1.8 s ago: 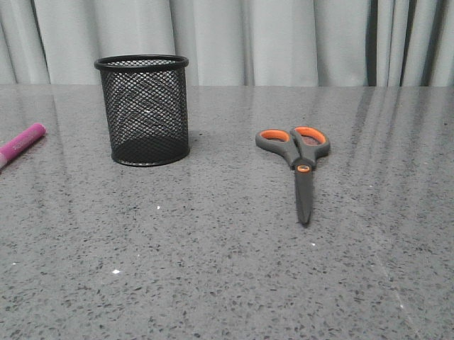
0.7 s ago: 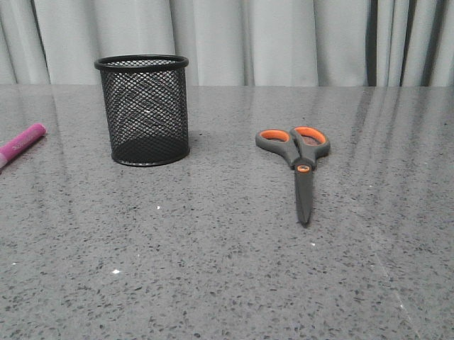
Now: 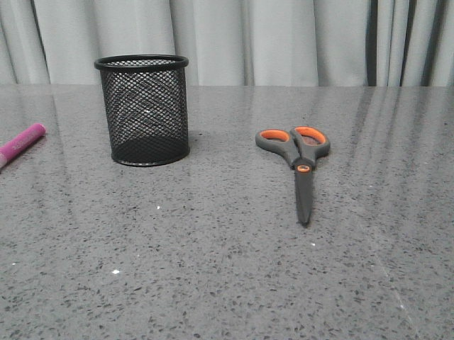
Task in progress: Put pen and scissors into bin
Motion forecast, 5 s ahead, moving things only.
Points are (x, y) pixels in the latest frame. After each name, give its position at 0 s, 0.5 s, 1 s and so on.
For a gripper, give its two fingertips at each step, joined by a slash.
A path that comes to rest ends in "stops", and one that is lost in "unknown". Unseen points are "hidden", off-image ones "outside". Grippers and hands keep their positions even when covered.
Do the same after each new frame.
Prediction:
pink pen: (18, 146) (18, 146) (18, 146) (18, 146) (18, 146) (18, 146) (18, 146) (18, 146) (15, 146) (19, 141) (15, 77)
robot's left gripper: outside outside outside outside outside outside outside (12, 136)/(41, 132) (25, 158)/(52, 156) (35, 157)/(45, 156) (32, 109)/(39, 109)

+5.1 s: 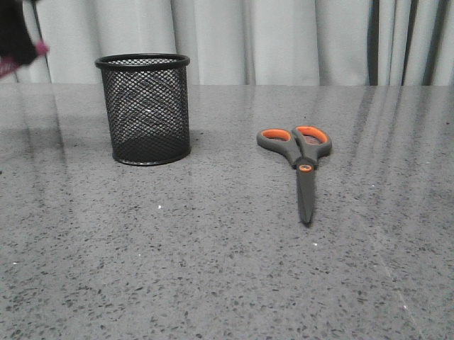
pink pen: (14, 62) (104, 18) (152, 25) (166, 64) (154, 89) (151, 94) stops
robot's left gripper: (34, 72)/(41, 72) outside (185, 6)/(192, 6) (192, 54)/(199, 54) (165, 47)/(195, 48) outside outside outside stops
robot's right gripper: outside outside outside outside outside outside outside outside (413, 1)/outside (326, 98)/(372, 90) (285, 142)/(331, 139)

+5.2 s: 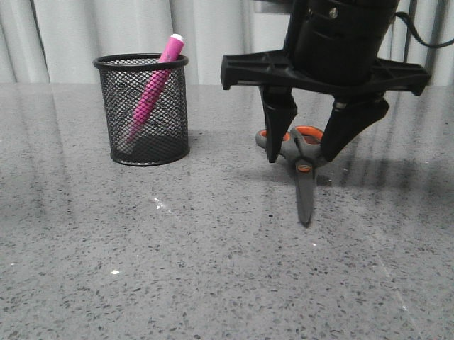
grey and orange scissors: (299, 159) (304, 159) (309, 159) (299, 120) (267, 16) (174, 0) (148, 0) (144, 6) (140, 24) (141, 39) (141, 43)
robot's right gripper: (279, 153)/(325, 150) (289, 157)/(332, 153) (289, 156)/(332, 152) (300, 156)/(321, 153) (252, 2)/(273, 6) outside outside outside (122, 7)/(140, 5) (121, 19)/(138, 17) (123, 27)/(140, 24)

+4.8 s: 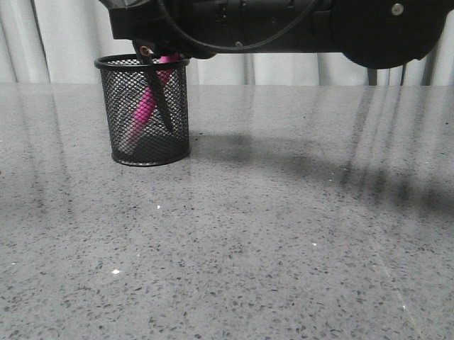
pink pen: (151, 94) (147, 98) (146, 98) (145, 98) (145, 98) (142, 98) (133, 96) stops
grey and orange scissors: (141, 42) (142, 45) (138, 44) (131, 48) (131, 48) (128, 51) (111, 61) stops
robot's right gripper: (122, 24)/(139, 21) (124, 29)/(141, 26) (118, 23)/(135, 20) (110, 28)/(127, 26) (110, 29)/(127, 27) (105, 30)/(132, 27) (96, 16)/(128, 13) outside outside outside outside

